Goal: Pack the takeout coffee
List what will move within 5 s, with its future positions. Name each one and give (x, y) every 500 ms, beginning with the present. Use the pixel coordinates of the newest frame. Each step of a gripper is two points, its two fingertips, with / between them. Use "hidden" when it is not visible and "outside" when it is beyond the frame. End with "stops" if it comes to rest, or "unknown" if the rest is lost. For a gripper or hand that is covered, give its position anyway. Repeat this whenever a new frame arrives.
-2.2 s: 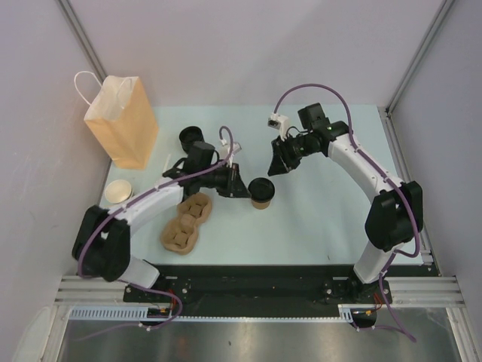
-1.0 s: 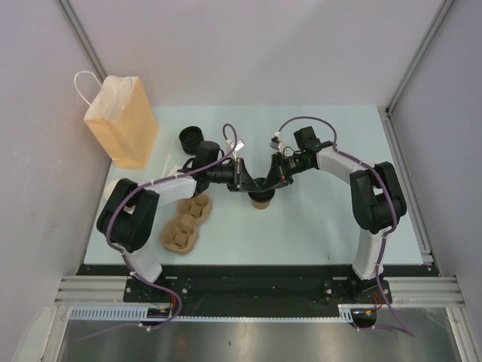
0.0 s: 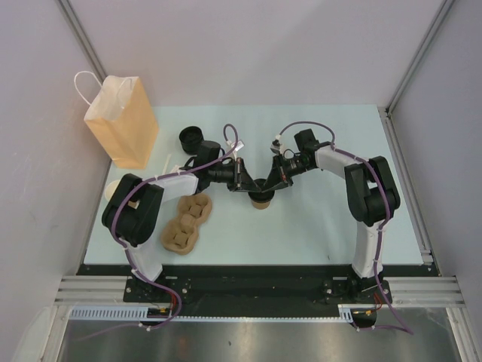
robot's left gripper: (259, 190)/(259, 190) (259, 190)/(259, 190) (264, 185)/(264, 185) (262, 194)/(262, 194) (260, 193)/(260, 193) (255, 181)/(255, 181) (261, 184)/(261, 184) stops
robot's right gripper: (263, 191)/(263, 191) (262, 191)/(262, 191) (262, 192)/(262, 192) (262, 191)/(262, 191) (260, 191)/(260, 191) (257, 187)/(257, 187) (264, 190)/(264, 190) (261, 187)/(261, 187) (262, 204)/(262, 204) (266, 190)/(266, 190) (270, 208)/(270, 208)

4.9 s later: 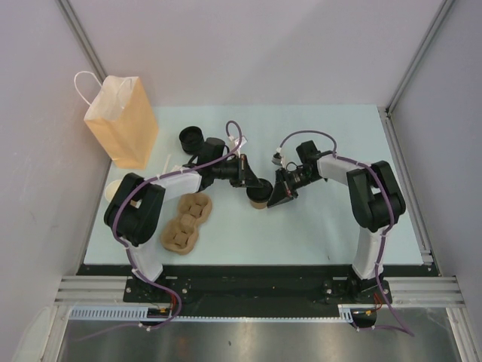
robot's left gripper: (262, 186)/(262, 186) (262, 186)/(262, 186) (262, 186)/(262, 186) (262, 186)/(262, 186) (262, 186)/(262, 186) (262, 183)/(263, 183) (237, 166)/(251, 177) (233, 185)/(243, 206) (252, 180)/(263, 202) (254, 175)/(268, 194) (254, 179)/(268, 196)
robot's right gripper: (268, 205)/(268, 205) (272, 197)/(272, 197) (271, 199)/(271, 199) (273, 194)/(273, 194) (265, 190)/(265, 190) (265, 186)/(265, 186) (272, 175)/(280, 173) (280, 189)/(291, 186) (288, 186)/(299, 184) stops

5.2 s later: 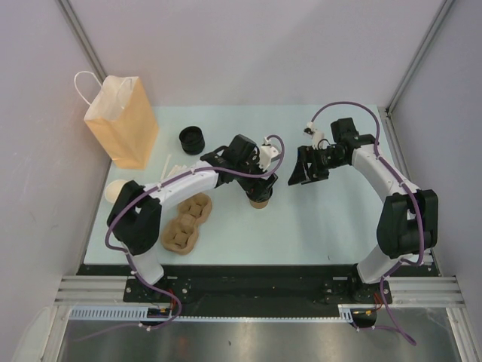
brown coffee cup with black lid: (259, 193) (259, 193) (254, 180) (240, 153) (229, 148) stops
robot's left gripper: (254, 179)/(268, 197) (254, 181)/(267, 196) (252, 177)/(265, 192) (232, 141)/(247, 151) (221, 140)/(237, 148) (221, 134)/(239, 143) (207, 104)/(229, 116) (184, 166)/(199, 177) (185, 203)/(190, 208) (198, 211)/(202, 216) (198, 216)/(202, 220)
robot's right gripper: (289, 183)/(301, 182) (289, 183)/(301, 182) (290, 182)/(302, 182) (290, 181)/(302, 181) (290, 181)/(302, 181) (290, 180)/(302, 180) (294, 176)/(307, 175) (300, 179)/(313, 177) (301, 185)/(315, 182) stops

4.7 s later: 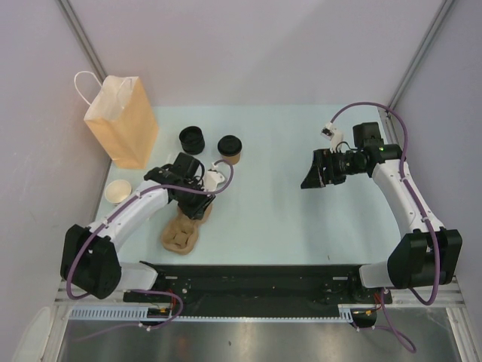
brown pulp two-cup carrier: (186, 222) (186, 222) (187, 222) (188, 220) (188, 212) (185, 208) (187, 189) (203, 177) (212, 197) (214, 205) (213, 206)
robot's left gripper: (198, 213)/(202, 218) (199, 218)/(200, 220) (198, 217)/(199, 217) (196, 212)/(197, 212) (196, 205)/(196, 205) (188, 203)/(188, 203) (189, 180)/(189, 180) (199, 171)/(199, 171) (208, 178)/(210, 188) (212, 183)/(214, 202) (207, 202)/(205, 217)
robot's right gripper: (302, 186)/(315, 183) (302, 186)/(315, 183) (302, 186)/(315, 183) (302, 186)/(315, 183) (302, 186)/(315, 183) (302, 185)/(315, 182) (301, 185)/(314, 182) (302, 185)/(315, 182) (292, 190)/(304, 187) stops

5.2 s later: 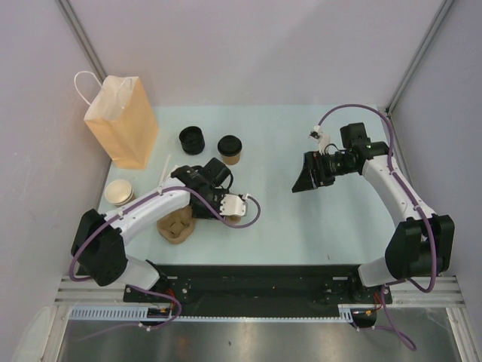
brown pulp two-cup carrier: (213, 206) (214, 200) (212, 181) (213, 173) stops
paper bag with white handles: (123, 122) (123, 122) (123, 122) (123, 122) (123, 122) (123, 122) (123, 122) (123, 122) (123, 122) (121, 120) (108, 66)
robot's left gripper: (206, 204)/(204, 216) (203, 207)/(203, 207) (204, 183)/(204, 183) (206, 169)/(206, 169) (211, 170)/(211, 170) (206, 165)/(204, 183) (147, 92)/(168, 117) (97, 98)/(125, 109) (106, 110)/(127, 118) (121, 117)/(121, 117) (115, 74)/(115, 74)
robot's right gripper: (293, 190)/(304, 187) (294, 189)/(305, 187) (295, 189)/(306, 186) (295, 188)/(306, 186) (296, 188)/(308, 186) (297, 188)/(308, 186) (299, 186)/(312, 183) (301, 185)/(315, 182) (303, 184)/(317, 182) (304, 183)/(317, 182) (306, 181)/(320, 180)

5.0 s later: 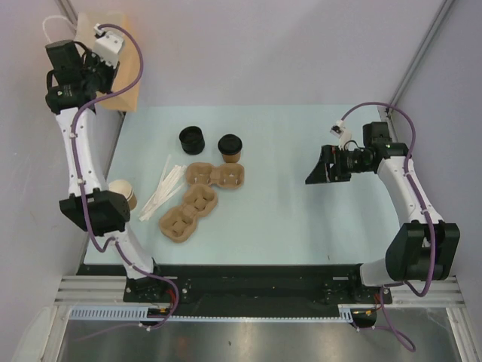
paper bag with white handles: (107, 63) (235, 117) (301, 182) (300, 195) (300, 195) (300, 195) (298, 197) (302, 196) (306, 194) (312, 195) (312, 197)
robot's left gripper: (115, 74)/(115, 74) (229, 94)/(229, 94) (276, 192)/(276, 192) (274, 204)/(274, 205) (274, 205)/(274, 205) (274, 205)/(274, 205) (269, 181)/(263, 198) (200, 139)/(215, 151) (180, 158)/(191, 157) (183, 163)/(194, 161) (183, 164)/(195, 162)
robot's right gripper: (306, 181)/(320, 180) (342, 157)/(357, 160) (372, 156)/(388, 159) (333, 178)/(348, 167) (315, 173)/(329, 155) (302, 180)/(311, 162) (307, 171)/(307, 171) (315, 168)/(315, 168) (322, 166)/(322, 166) (328, 172)/(333, 174) (340, 153)/(363, 147)

